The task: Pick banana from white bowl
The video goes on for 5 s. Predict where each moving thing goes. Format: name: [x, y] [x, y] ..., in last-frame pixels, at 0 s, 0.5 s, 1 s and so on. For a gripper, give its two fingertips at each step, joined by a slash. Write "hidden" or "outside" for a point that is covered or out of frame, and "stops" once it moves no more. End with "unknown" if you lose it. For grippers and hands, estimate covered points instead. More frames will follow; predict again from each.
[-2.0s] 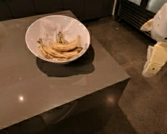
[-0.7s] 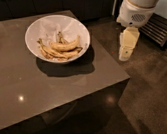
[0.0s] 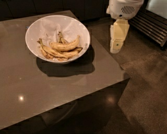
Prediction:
robot gripper: [114, 52]/[108, 13] [110, 48]/[101, 9] [103, 44]/[93, 7] [94, 39]/[84, 4] [91, 42]/[82, 7] [88, 45]/[80, 13] [86, 46]/[77, 15] [83, 43]/[72, 15] [80, 43]/[69, 17] [78, 44]/[67, 20] [76, 47]/[66, 25]

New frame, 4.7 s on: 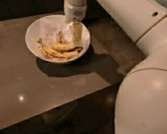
spotted yellow banana: [65, 46] [65, 46] [65, 46] [65, 46] [65, 46] [65, 46] [65, 46] [65, 44] [66, 41] [67, 40] [68, 39]
robot gripper: [77, 45]/[66, 23] [75, 47]/[66, 26] [74, 48]/[66, 30] [73, 49]/[66, 34] [72, 51]/[65, 37] [71, 51]/[66, 39] [71, 50]/[67, 41] [71, 48]/[68, 41] [71, 46]/[68, 38] [73, 45]/[70, 37] [74, 45]/[71, 37]

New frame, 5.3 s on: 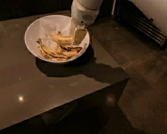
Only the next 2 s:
spotted yellow banana: [68, 38] [70, 41] [72, 44] [76, 52] [82, 66]
robot gripper: [75, 45]/[72, 36] [77, 48]/[74, 38] [79, 52]/[75, 41] [82, 62]/[78, 48] [86, 78]/[84, 61]

